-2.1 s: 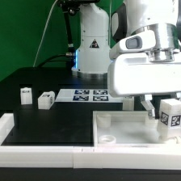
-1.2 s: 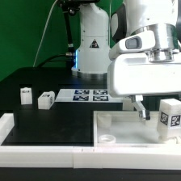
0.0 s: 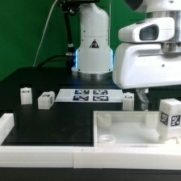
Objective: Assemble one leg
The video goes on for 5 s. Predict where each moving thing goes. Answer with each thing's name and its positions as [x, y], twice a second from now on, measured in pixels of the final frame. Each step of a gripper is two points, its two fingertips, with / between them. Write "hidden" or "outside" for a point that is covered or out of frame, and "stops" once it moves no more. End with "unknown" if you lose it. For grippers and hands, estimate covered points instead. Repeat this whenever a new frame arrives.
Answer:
gripper: [151, 109]/outside [154, 110]/outside [162, 109]/[178, 108] [163, 109]/[179, 108] [165, 109]/[179, 111] [168, 108]/[179, 112] [159, 109]/outside [159, 114]/outside [166, 115]/outside [167, 114]/outside [171, 114]/outside

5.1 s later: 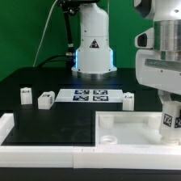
gripper: [172, 114]/outside [165, 111]/outside [155, 116]/outside [153, 118]/outside [163, 117]/[178, 116] [163, 117]/[179, 118] [169, 115]/[179, 119] [167, 114]/outside [156, 116]/outside [155, 119]/outside [163, 119]/outside

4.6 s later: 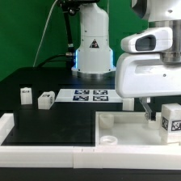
gripper: [155, 119]/outside [164, 118]/outside [164, 117]/[179, 120] [166, 116]/[176, 121] [156, 116]/outside [154, 120]/outside [160, 120]/outside [166, 120]/outside [163, 119]/[179, 122] [167, 117]/[175, 122] [165, 116]/outside

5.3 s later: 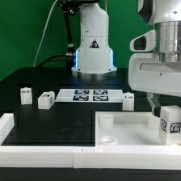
white table leg with tags: [171, 126] [171, 126] [171, 126] [171, 126] [170, 126] [170, 126] [170, 125] [170, 125] [170, 125] [170, 125] [165, 125]
white square tabletop: [139, 132] [139, 132] [139, 132] [137, 132] [138, 132] [138, 132] [137, 131] [137, 131] [137, 131] [137, 131] [134, 130]
gripper: [162, 116]/outside [159, 118]/outside [155, 119]/outside [164, 119]/outside [163, 117]/[177, 120] [167, 116]/[173, 121] [167, 115]/[179, 122] [160, 116]/outside [155, 118]/outside [159, 119]/outside [162, 118]/[179, 120]

